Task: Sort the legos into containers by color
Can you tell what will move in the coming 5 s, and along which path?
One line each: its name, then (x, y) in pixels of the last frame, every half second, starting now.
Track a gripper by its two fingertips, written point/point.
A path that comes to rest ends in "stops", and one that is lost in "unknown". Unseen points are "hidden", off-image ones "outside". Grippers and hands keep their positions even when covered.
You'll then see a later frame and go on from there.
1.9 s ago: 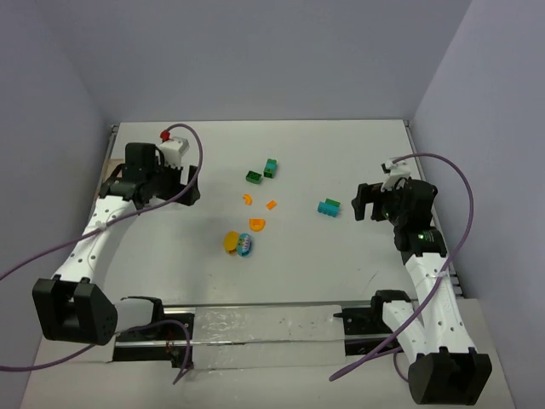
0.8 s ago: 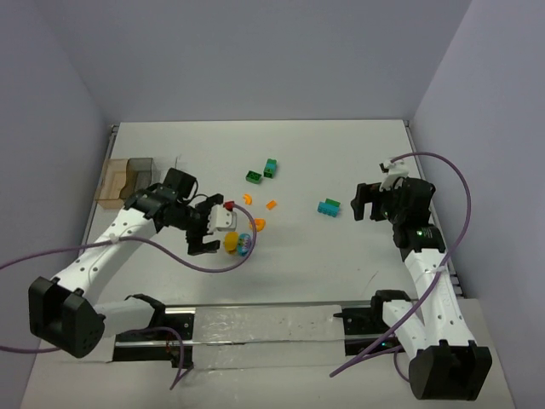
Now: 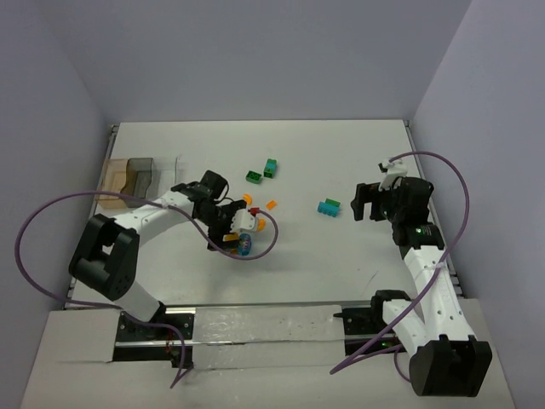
yellow oval lego: (231, 242) (231, 242) (232, 242) (233, 238) (238, 223) (251, 202) (252, 200) (252, 200) (247, 203) hidden (118, 165)
teal printed oval lego: (244, 245) (244, 245) (245, 245) (246, 241) (251, 225) (264, 203) (266, 199) (267, 199) (274, 192) (291, 179) (293, 176)
robot's left gripper: (236, 225)/(231, 251) (233, 232)/(228, 257) (235, 230)/(231, 254) (234, 233)/(231, 252) (233, 209)/(237, 228) (245, 196)/(254, 215) (246, 195)/(256, 214) (246, 196)/(255, 214) (236, 203)/(246, 221) (193, 182)/(209, 194) (114, 177)/(134, 172)
robot's right gripper: (352, 203)/(380, 198) (352, 203)/(380, 198) (351, 203)/(379, 199) (348, 205)/(375, 200) (317, 193)/(340, 190) (275, 200)/(293, 197) (261, 202)/(276, 202) (258, 199)/(263, 201) (280, 186)/(284, 190) (287, 179)/(293, 181) (288, 180)/(296, 180)

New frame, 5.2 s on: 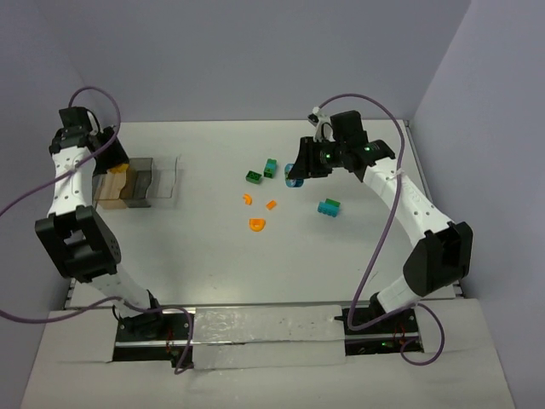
yellow oval lego: (118, 165) (110, 171) (109, 171) (114, 178) hidden hidden hidden hidden (120, 176) stops
teal printed oval lego: (293, 176) (298, 171) (300, 171) (298, 172) (283, 179) (263, 189) (247, 197) (246, 198) (239, 196) (207, 183) (144, 155)
robot's left gripper: (107, 172)/(126, 162) (101, 181)/(118, 170) (100, 179)/(117, 169) (100, 181)/(124, 168) (101, 142)/(129, 133) (209, 177)/(220, 181) (232, 180)/(234, 187) (241, 188)/(242, 195) (242, 192)/(243, 194) (233, 193)/(234, 196) (131, 150)/(142, 149)
robot's right gripper: (289, 176)/(298, 175) (294, 171)/(303, 169) (295, 172)/(304, 170) (294, 174)/(302, 171) (291, 173)/(299, 171) (260, 192)/(263, 189) (246, 198)/(246, 195) (244, 198)/(245, 196) (245, 200)/(245, 198) (244, 202)/(249, 196) (256, 187)/(273, 180)

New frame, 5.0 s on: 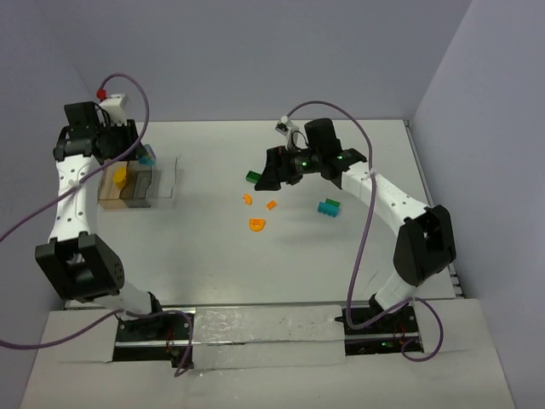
teal printed oval lego: (146, 155) (126, 159) (134, 170) (145, 177) stops
orange half-round lego: (257, 224) (257, 224) (257, 224) (257, 224) (257, 224) (257, 224) (257, 224) (257, 224) (257, 224) (258, 223) (241, 210)
robot's left gripper: (137, 152)/(146, 151) (119, 158)/(129, 157) (127, 166)/(137, 166) (128, 167)/(147, 166) (169, 152)/(185, 157) (247, 209)/(253, 220) (254, 206)/(257, 215) (257, 210)/(257, 221) (258, 216)/(257, 227) (259, 217)/(258, 224) (263, 218)/(263, 221)
robot's right gripper: (255, 187)/(271, 181) (273, 180)/(294, 171) (288, 175)/(310, 167) (305, 180)/(329, 173) (312, 183)/(331, 176) (317, 191)/(336, 185) (331, 188)/(351, 186) stops

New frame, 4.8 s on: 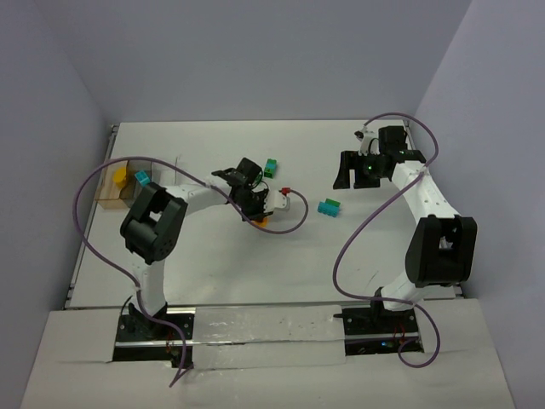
orange half-round lego: (260, 222) (204, 185) (139, 170) (102, 182) (109, 191) (114, 194) hidden (115, 194) stops
robot's left gripper: (262, 218)/(262, 221) (244, 206)/(245, 209) (112, 164)/(116, 164) (99, 181)/(103, 181) (105, 189)/(109, 189) (103, 188)/(116, 188) (130, 150)/(147, 155) (246, 181)/(258, 190) (240, 200)/(256, 205) (243, 200)/(255, 202) (251, 202)/(254, 202)

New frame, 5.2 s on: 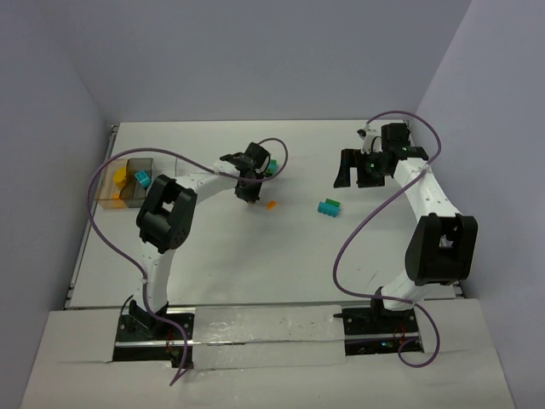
small rectangular orange lego: (271, 204) (271, 204) (271, 204) (271, 204) (271, 204) (271, 204) (271, 204) hidden (270, 204) (265, 202) (228, 190)
robot's left gripper: (250, 201)/(252, 202) (179, 156)/(182, 156) (102, 174)/(105, 174) (112, 184)/(114, 183) (100, 184)/(125, 179) (174, 136)/(199, 144) (260, 188)/(276, 206) (268, 201)/(283, 217) (269, 199)/(277, 206) (270, 203)/(272, 205) (227, 174)/(230, 175)

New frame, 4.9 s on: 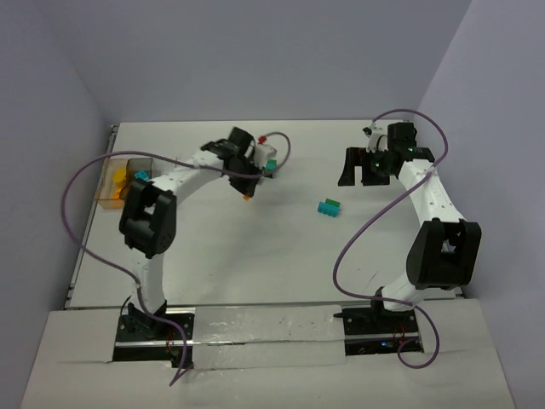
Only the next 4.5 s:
small rectangular orange lego: (247, 196) (113, 159) (110, 171) hidden (118, 183) (118, 183) hidden hidden hidden hidden
long teal lego with green brick attached: (329, 207) (329, 207) (329, 207) (329, 207) (329, 207) (329, 207) (329, 207) (329, 207) (328, 206) (324, 195)
robot's left gripper: (250, 194)/(252, 196) (116, 154)/(119, 154) (111, 173)/(114, 172) (106, 178)/(113, 177) (98, 167)/(123, 165) (172, 143)/(194, 152) (182, 154)/(202, 161) (189, 160)/(208, 166) (194, 164)/(212, 169) (203, 167)/(218, 169)
robot's right gripper: (339, 184)/(363, 184) (337, 184)/(360, 184) (336, 184)/(359, 184) (336, 185)/(359, 184) (338, 186)/(362, 184) (336, 192)/(358, 188) (317, 203)/(336, 189) (326, 218)/(340, 202) (327, 218)/(338, 203) (328, 215)/(334, 205)

